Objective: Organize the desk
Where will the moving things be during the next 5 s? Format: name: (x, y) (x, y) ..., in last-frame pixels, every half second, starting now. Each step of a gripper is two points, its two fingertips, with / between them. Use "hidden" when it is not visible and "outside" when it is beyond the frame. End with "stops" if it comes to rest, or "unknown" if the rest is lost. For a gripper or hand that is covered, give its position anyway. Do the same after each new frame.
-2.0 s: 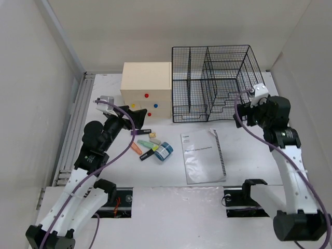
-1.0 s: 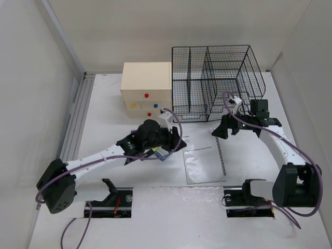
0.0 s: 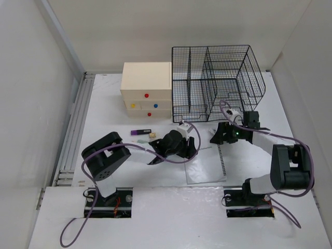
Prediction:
white spiral-bound booklet: (203, 157) (204, 156) (210, 151) (218, 127) (235, 83) (218, 68) (202, 63) (204, 64) (206, 65) (203, 70) (201, 75)
robot's left gripper: (191, 149)/(197, 152) (200, 149)/(203, 151) (201, 146)/(212, 152) (186, 119)/(198, 130) (168, 119)/(182, 129) (158, 121)/(172, 131) (152, 125)/(166, 133) (148, 127)/(163, 133) (148, 128)/(162, 133) (145, 129)/(159, 135) (146, 130)/(160, 135)
robot's right gripper: (210, 141)/(219, 139) (208, 142)/(211, 142) (213, 136)/(213, 136) (225, 115)/(225, 115) (250, 70)/(251, 69) (234, 53)/(234, 53) (203, 53)/(204, 53) (208, 54)/(209, 54) (211, 58)/(211, 58) (204, 66)/(204, 66) (201, 67)/(202, 67)

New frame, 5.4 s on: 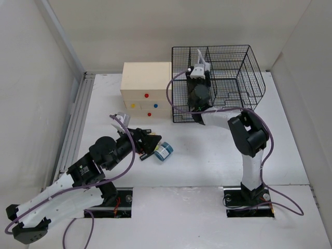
white spiral-bound booklet: (199, 79) (196, 82) (194, 84) stops
wide cream drawer with red knob: (146, 93) (146, 93) (146, 93) (146, 93) (146, 93) (146, 93) (146, 93) (146, 93) (146, 94) (146, 97) (146, 102)
robot's left gripper: (147, 131)/(161, 136) (146, 131)/(160, 136) (149, 127)/(161, 131) (151, 121)/(155, 121) (142, 101)/(148, 99) (147, 98)/(150, 97) (147, 102)/(152, 101) (143, 94)/(149, 92) (145, 95)/(148, 95) (146, 104)/(149, 103) (141, 118)/(158, 114)
robot's right gripper: (197, 69)/(207, 70) (200, 60)/(217, 60) (220, 55)/(220, 55) (201, 84)/(204, 81) (208, 91)/(210, 88) (208, 91)/(210, 88) (208, 93)/(209, 90) (207, 93)/(209, 90) (207, 93)/(209, 90) (207, 95)/(209, 92) (199, 111)/(200, 104)

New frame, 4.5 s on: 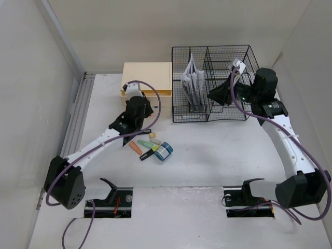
blue jar with white label: (164, 151) (164, 151) (164, 151) (164, 151) (164, 151) hidden hidden (163, 153) (163, 153) (161, 146) (152, 119)
robot's left gripper: (145, 103)/(149, 102) (141, 118)/(158, 114) (134, 116)/(135, 116) (120, 121)/(122, 121) (115, 124)/(117, 123) stops
robot's right gripper: (207, 95)/(209, 92) (200, 110)/(202, 103) (174, 150)/(175, 141) (162, 143)/(172, 133) (161, 153)/(172, 143) (159, 163)/(170, 151) (159, 157)/(169, 144) (158, 158)/(167, 143) (158, 159)/(164, 147) (164, 149)/(166, 136) (152, 121)/(154, 104)

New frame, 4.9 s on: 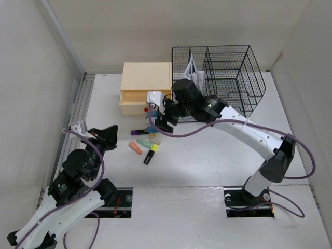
wide cream drawer with red knob: (146, 102) (146, 102) (146, 102) (146, 102) (146, 102) (146, 103) (146, 103) (146, 102) (146, 97) (146, 93) (146, 93)
blue jar with white label: (152, 122) (150, 104) (150, 91) (153, 91) hidden hidden hidden hidden hidden hidden hidden
robot's left gripper: (115, 125)/(116, 125) (115, 125)/(116, 125) (115, 125)/(116, 125) (115, 125)/(116, 125) (114, 125)/(116, 125) (114, 125)/(116, 125) (115, 125)/(116, 125) (115, 125)/(117, 125) (115, 125)/(117, 125) (115, 126)/(121, 125) (135, 125)/(140, 122)
robot's right gripper: (155, 129)/(156, 113) (146, 101)/(154, 88) (150, 91)/(165, 85) (151, 96)/(166, 91) (151, 98)/(166, 92) (153, 97)/(161, 93) (147, 109)/(147, 109) (153, 109)/(153, 109) (157, 100)/(157, 100) (156, 96)/(156, 96) (183, 77)/(185, 75)

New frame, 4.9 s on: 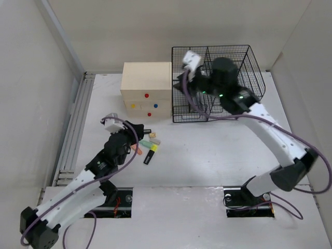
small cream drawer with yellow knob: (133, 104) (133, 104) (133, 104) (133, 106) (132, 110) stops
robot's left gripper: (135, 127)/(141, 124) (128, 115)/(133, 111) (132, 108)/(137, 104) (133, 107)/(135, 105) (132, 119)/(134, 117) (128, 127)/(139, 118) (126, 117)/(127, 116) (118, 117)/(127, 117) stops
robot's right gripper: (173, 84)/(177, 78) (200, 86)/(201, 84) (199, 87)/(200, 85) (199, 87)/(200, 84) (198, 89)/(199, 87) (188, 101)/(191, 91) (165, 128)/(165, 125) (155, 139)/(155, 135) (154, 137)/(154, 132) (152, 139)/(153, 131) (150, 140)/(150, 137)

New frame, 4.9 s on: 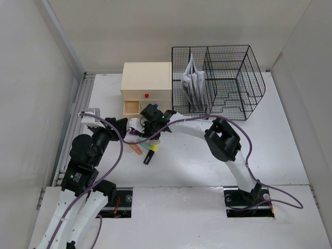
robot's right gripper: (150, 139)/(150, 136) (150, 136)/(150, 133) (135, 114)/(135, 110) (130, 112)/(131, 109) (132, 112)/(134, 107) (152, 140)/(150, 134) (158, 147)/(156, 140) (158, 145)/(157, 143) (145, 124)/(145, 121) (133, 103)/(133, 100) (129, 106)/(131, 99)

